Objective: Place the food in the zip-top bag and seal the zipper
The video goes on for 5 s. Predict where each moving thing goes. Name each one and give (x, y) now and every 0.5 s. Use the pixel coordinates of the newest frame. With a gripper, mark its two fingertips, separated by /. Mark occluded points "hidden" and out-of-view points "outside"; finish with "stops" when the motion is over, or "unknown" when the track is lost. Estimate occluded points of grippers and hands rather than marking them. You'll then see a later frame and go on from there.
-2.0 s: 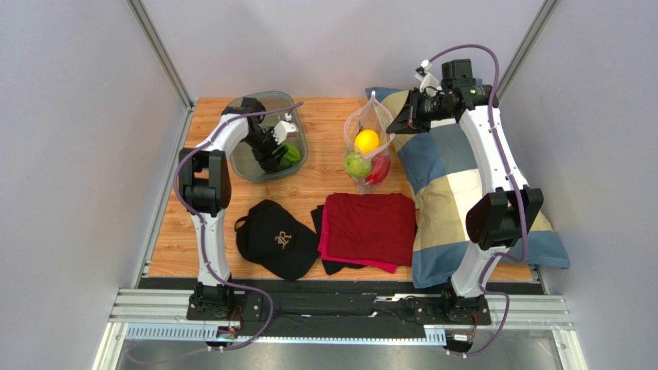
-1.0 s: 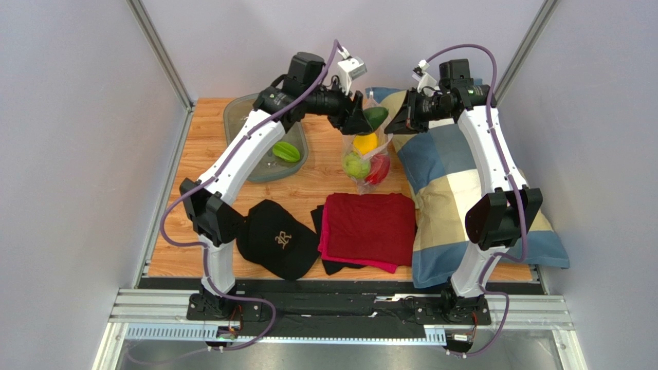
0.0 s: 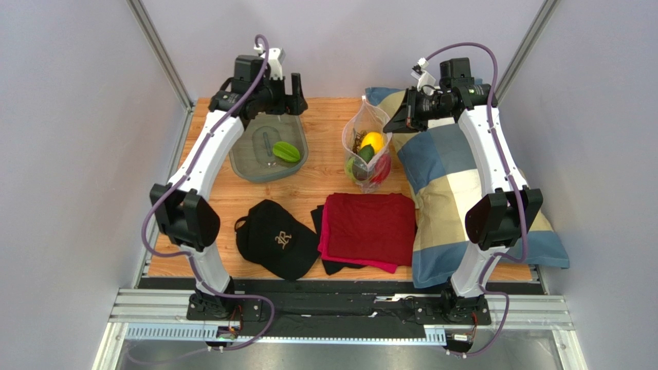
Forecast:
clear zip-top bag: (367, 147) (367, 147) (367, 147) (367, 147) (367, 147) (368, 147) (369, 150) (366, 151) (364, 158) stops
dark green avocado: (366, 155) (366, 155) (366, 155) (366, 155) (367, 156) (368, 159) (370, 167) (368, 172) (367, 176) (368, 178) (363, 182)
light green star fruit: (287, 152) (287, 152) (287, 153) (282, 156) (303, 115) (364, 109) (365, 150) (361, 156) (358, 161) (356, 163) (355, 166)
yellow lemon: (373, 143) (373, 143) (373, 143) (373, 143) (373, 143) (374, 144) (377, 148) (376, 151) (375, 156) (376, 158) (377, 162)
robot's left gripper: (281, 105)/(307, 106) (271, 146)/(294, 142) (272, 152)/(296, 146) (272, 154)/(288, 150) (299, 94)/(317, 94) (362, 95)/(378, 104) (356, 108)/(379, 124) (341, 110)/(363, 112) (355, 130)/(375, 125) (363, 132)/(371, 129) (363, 128)/(363, 128)
robot's right gripper: (385, 130)/(385, 130) (385, 130)/(385, 130) (385, 130)/(385, 130) (385, 130)/(385, 130) (384, 130)/(384, 130) (382, 130)/(382, 130) (383, 125)/(383, 125) (380, 134)/(380, 134) (369, 143)/(369, 143) (361, 144)/(361, 144) (381, 121)/(391, 125)

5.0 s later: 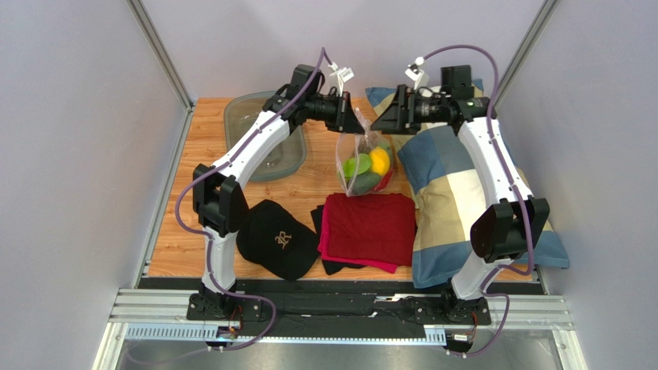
clear zip-top bag: (364, 157) (342, 167) (344, 176) (344, 177) (343, 180) (343, 167) (354, 163) (356, 167) stops
dark green avocado: (365, 182) (332, 188) (335, 191) (336, 192) (335, 193) (328, 185) (328, 163) stops
light green star fruit: (357, 165) (331, 171) (336, 176) (338, 178) (337, 180) (333, 171) (341, 158) (342, 160) stops
yellow lemon: (378, 161) (356, 176) (360, 181) (361, 183) (360, 184) (356, 178) stops
red bell pepper: (382, 180) hidden hidden hidden hidden (359, 186) stops
small striped green watermelon: (383, 152) (368, 161) (372, 168) hidden (374, 170) (375, 164) (381, 185) stops
robot's left gripper: (364, 132)/(364, 132) (352, 143)/(352, 143) (358, 164)/(358, 164) (362, 167)/(362, 167) (361, 169)/(360, 172) (331, 131)/(331, 154) (345, 116)/(351, 140) (356, 143)/(356, 143) (358, 148)/(358, 148) (359, 144)/(359, 154) (361, 139)/(361, 148)
robot's right gripper: (372, 127)/(382, 131) (382, 127)/(390, 121) (360, 157)/(363, 141) (364, 168)/(364, 150) (363, 161)/(363, 161) (360, 142)/(360, 142) (354, 128)/(354, 128) (359, 150)/(361, 140) (360, 149)/(361, 144) stops

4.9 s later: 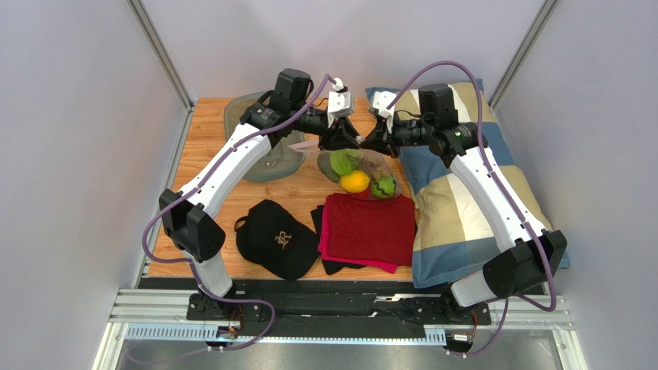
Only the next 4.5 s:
clear zip-top bag: (356, 169) (356, 169) (357, 167) (362, 163) (358, 156) (350, 152) (347, 146) (343, 139) stops
dark green avocado: (329, 165) (329, 165) (331, 165) (335, 163) (338, 162) (327, 156) (325, 147) (320, 136) (319, 129) (319, 127)
light green star fruit: (343, 162) (344, 161) (346, 161) (349, 156) (352, 154) (344, 148) (340, 141) (338, 132) (339, 126) (340, 124)
yellow lemon: (355, 182) (355, 182) (357, 181) (362, 179) (365, 175) (354, 171) (351, 161) (349, 142) (349, 134) (350, 134)
red bell pepper: (359, 191) (359, 191) (360, 190) (361, 189) (362, 186) (344, 181) (340, 179) (339, 161) (342, 154) (343, 153)
small striped green watermelon: (383, 187) (384, 186) (385, 186) (388, 185) (390, 181) (373, 178) (367, 177) (364, 162) (368, 156) (370, 156)
green apple: hidden hidden hidden hidden hidden hidden (330, 158) (329, 148) (328, 142) (328, 141)
robot's left gripper: (361, 140)/(361, 148) (362, 142)/(361, 143) (352, 142)/(352, 143) (325, 143)/(325, 144) (301, 137)/(301, 138) (297, 127)/(297, 128) (302, 114)/(303, 115) (293, 95)/(310, 111) (255, 79)/(278, 91) (232, 134)/(257, 138)
robot's right gripper: (360, 146)/(360, 146) (361, 146)/(361, 146) (368, 142)/(368, 142) (379, 132)/(379, 132) (388, 122)/(388, 122) (390, 123)/(390, 123) (385, 118)/(385, 118) (381, 106)/(398, 100) (408, 93)/(432, 89) (411, 142)/(435, 140)

